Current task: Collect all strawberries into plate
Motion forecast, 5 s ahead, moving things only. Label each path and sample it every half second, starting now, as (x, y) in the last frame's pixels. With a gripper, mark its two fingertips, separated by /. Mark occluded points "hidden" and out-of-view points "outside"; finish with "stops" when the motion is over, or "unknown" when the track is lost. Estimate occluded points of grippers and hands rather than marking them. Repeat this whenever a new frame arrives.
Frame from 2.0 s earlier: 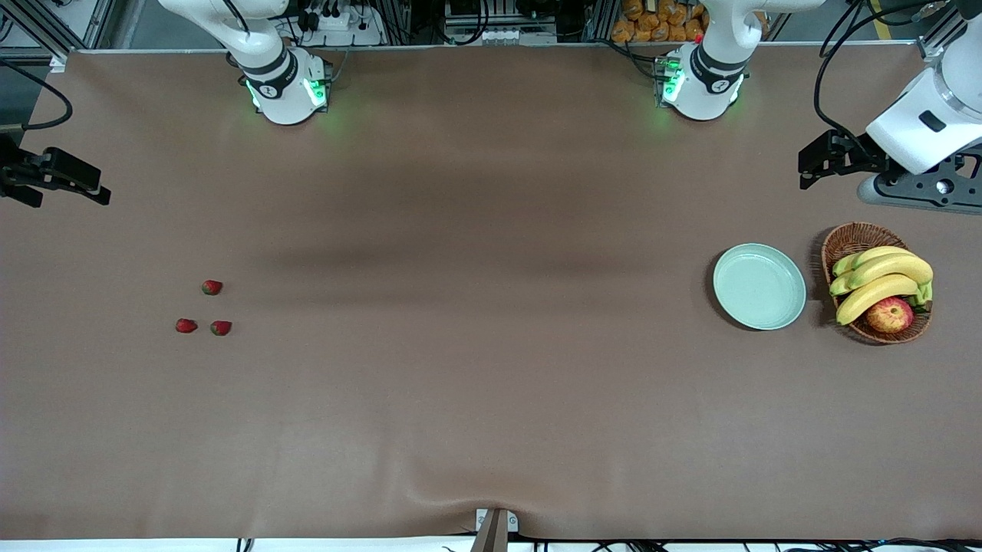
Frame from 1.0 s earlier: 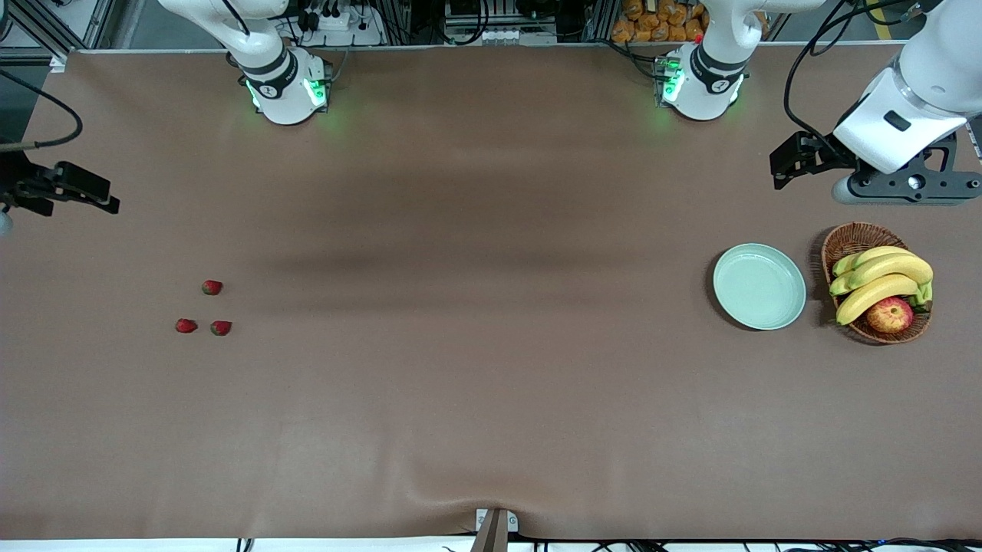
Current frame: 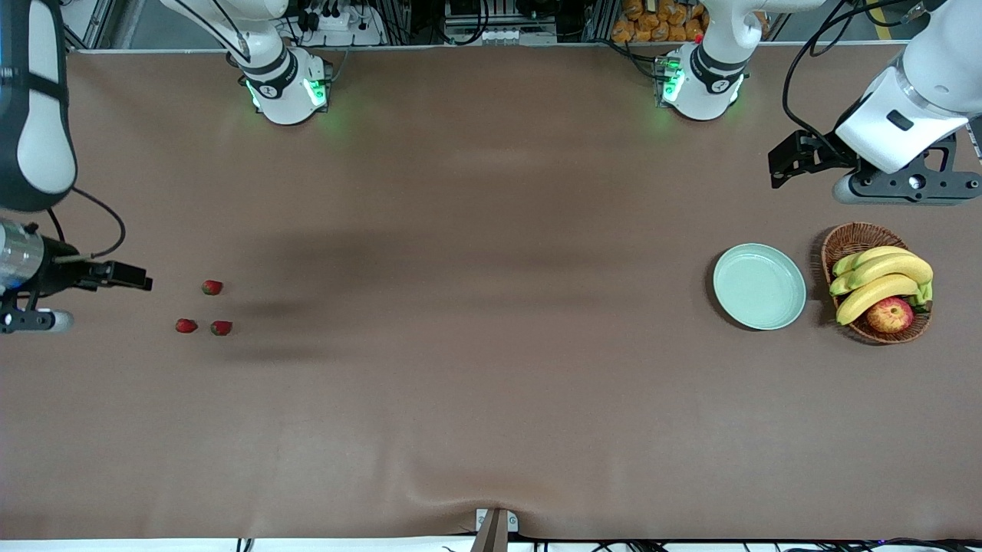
robot's right gripper: (98, 286)/(148, 286) (103, 317)/(148, 314) (121, 329)/(163, 324) (146, 330)/(186, 324) (158, 331)/(191, 326) (166, 332)/(195, 326) (174, 330)/(192, 326) (172, 333)/(187, 330) (153, 330)/(169, 327) (172, 310)/(190, 309) (228, 292)/(246, 295)

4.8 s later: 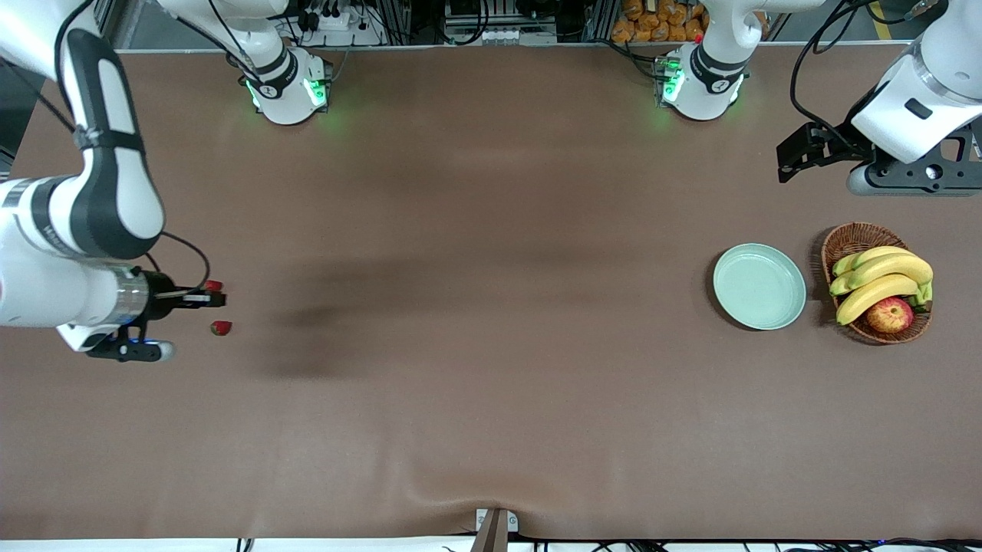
red strawberry: hidden (275, 281) (360, 263) hidden hidden hidden hidden hidden (535, 256) hidden hidden
robot's left gripper: (782, 178)/(848, 179) (782, 178)/(848, 179) (783, 178)/(849, 180) (787, 180)/(853, 180) (787, 181)/(852, 181) (786, 180)/(851, 181) (780, 181)/(845, 182) (760, 180)/(822, 182) (704, 191)/(760, 198) (609, 213)/(660, 218) (546, 240)/(591, 239)
robot's right gripper: (205, 298)/(222, 299) (266, 282)/(284, 286) (349, 266)/(366, 273) (446, 248)/(462, 256) (498, 239)/(512, 249) (519, 247)/(532, 255) (529, 248)/(541, 256) (514, 249)/(538, 265) (472, 252)/(506, 276) (395, 276)/(436, 297) (303, 308)/(348, 320)

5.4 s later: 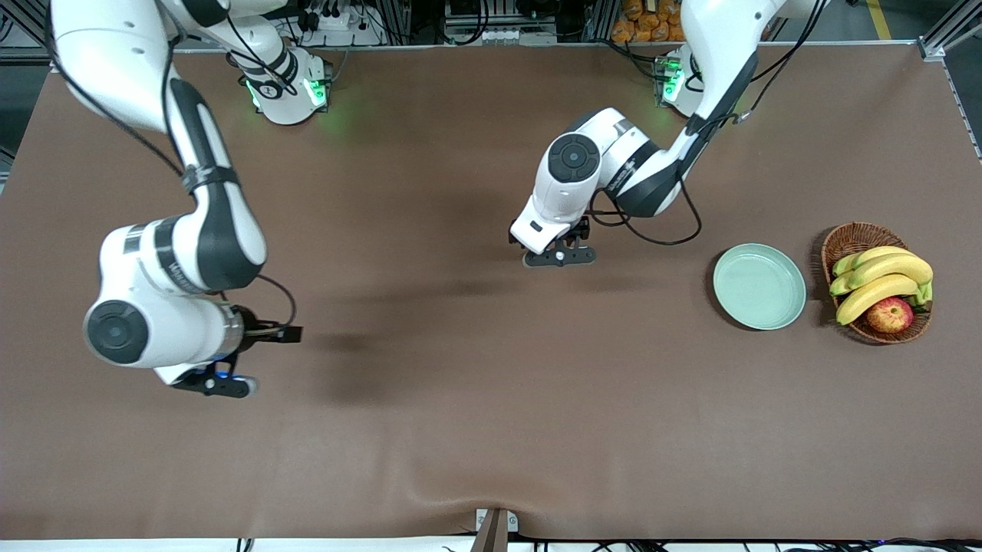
red strawberry: hidden (221, 327) (221, 327) hidden hidden (213, 326) (204, 325) hidden hidden hidden (535, 256)
robot's left gripper: (523, 244)/(565, 242) (519, 251)/(560, 251) (512, 256)/(551, 256) (513, 256)/(551, 257) (522, 258)/(542, 258) (524, 261)/(537, 261) (552, 274)/(566, 271) (637, 307)/(652, 302) (728, 313)/(743, 308) (770, 295)/(785, 291) (755, 282)/(769, 280)
robot's right gripper: (249, 325)/(295, 331) (204, 344)/(248, 343) (175, 350)/(217, 343) (200, 334)/(228, 329) (213, 327)/(227, 324) (203, 328)/(217, 325) (210, 319)/(225, 318) (314, 299)/(330, 302) (417, 276)/(431, 282) (494, 259)/(506, 266) (521, 250)/(533, 257)

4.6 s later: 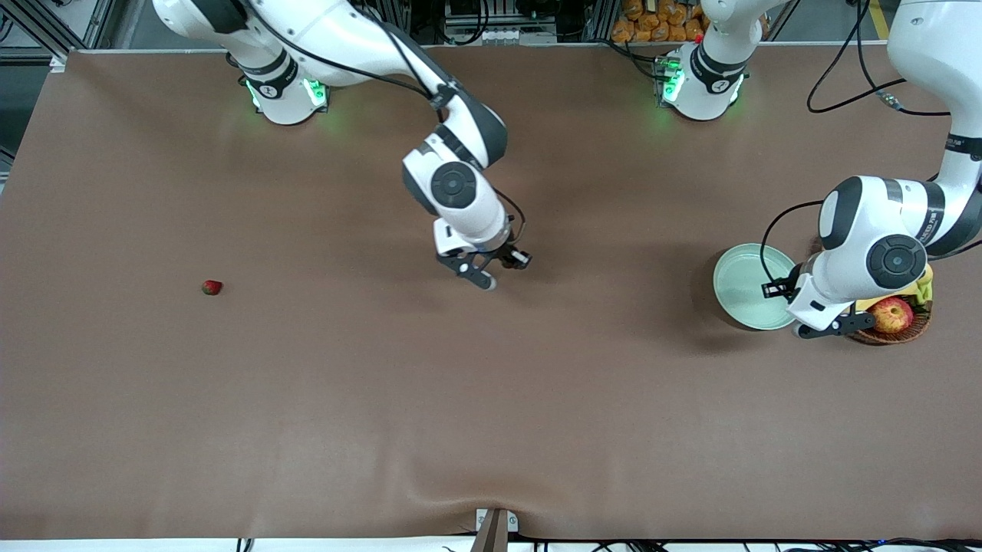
robot's left gripper: (772, 292)/(787, 288) (753, 280)/(767, 277) (744, 286)/(758, 284) (736, 291)/(777, 286) (676, 279)/(723, 279) (544, 235)/(587, 235) (523, 243)/(563, 244) (516, 253)/(555, 252) (518, 259)/(557, 258) (519, 260)/(557, 261) (524, 260)/(543, 260)
robot's right gripper: (504, 257)/(517, 264) (521, 248)/(536, 256) (496, 251)/(529, 272) (405, 280)/(442, 303) (297, 299)/(338, 317) (194, 315)/(238, 323) (148, 323)/(192, 323) (175, 304)/(213, 302) (188, 286)/(215, 283) (203, 283)/(220, 282) (204, 286)/(217, 285)

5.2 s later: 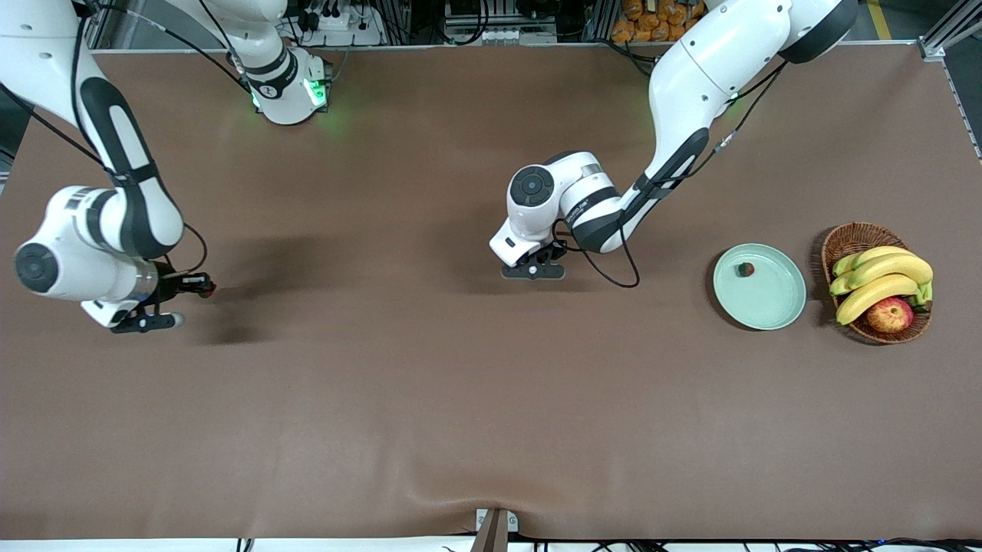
red strawberry: (206, 288) (201, 288) (218, 287) hidden hidden hidden hidden (528, 259) (528, 259) hidden hidden
robot's left gripper: (526, 260)/(541, 260) (533, 274)/(548, 273) (611, 310)/(626, 303) (718, 326)/(730, 316) (770, 312)/(782, 303) (762, 299)/(779, 290) (733, 309)/(772, 293) (651, 291)/(694, 285) (534, 254)/(576, 250) (507, 254)/(546, 251) (509, 258)/(547, 256)
robot's right gripper: (196, 287)/(208, 286) (180, 288)/(194, 286) (248, 280)/(262, 282) (364, 256)/(377, 261) (471, 242)/(482, 249) (521, 253)/(531, 260) (510, 248)/(535, 268) (434, 259)/(471, 286) (308, 290)/(353, 309) (168, 318)/(221, 319) (91, 284)/(148, 280)

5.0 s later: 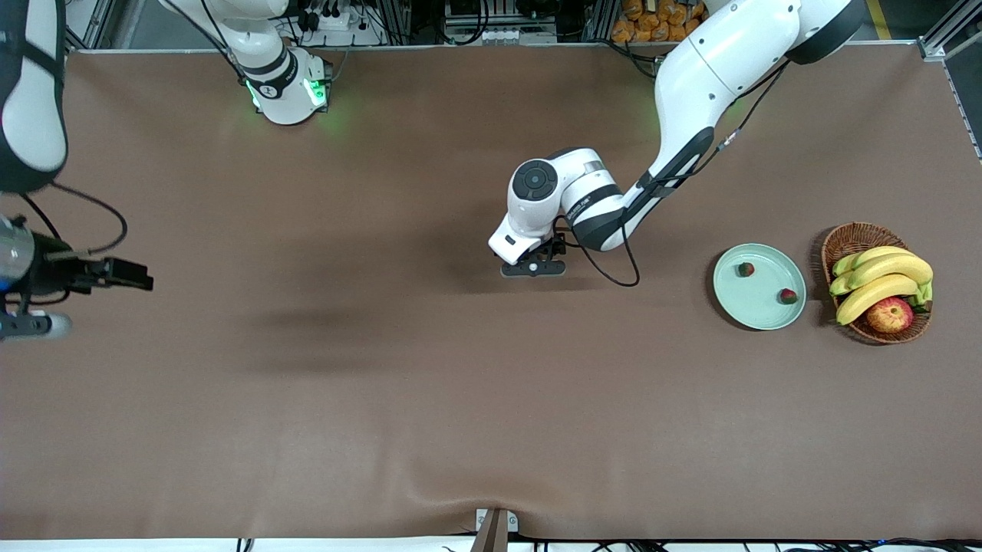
red strawberry: hidden hidden hidden hidden hidden hidden (757, 299) (757, 298) (731, 299) (727, 280) hidden
robot's left gripper: (509, 258)/(547, 256) (509, 261)/(546, 260) (520, 265)/(536, 264) (524, 270)/(540, 269) (593, 302)/(609, 295) (722, 320)/(733, 307) (754, 308)/(764, 295) (756, 302)/(768, 291) (765, 312)/(797, 291) (756, 322)/(802, 308) (718, 296)/(771, 289)
robot's right gripper: (93, 287)/(150, 284) (110, 246)/(167, 243) (103, 254)/(163, 250) (98, 255)/(159, 251) (99, 256)/(161, 250) (98, 254)/(160, 249) (83, 241)/(146, 236) stops

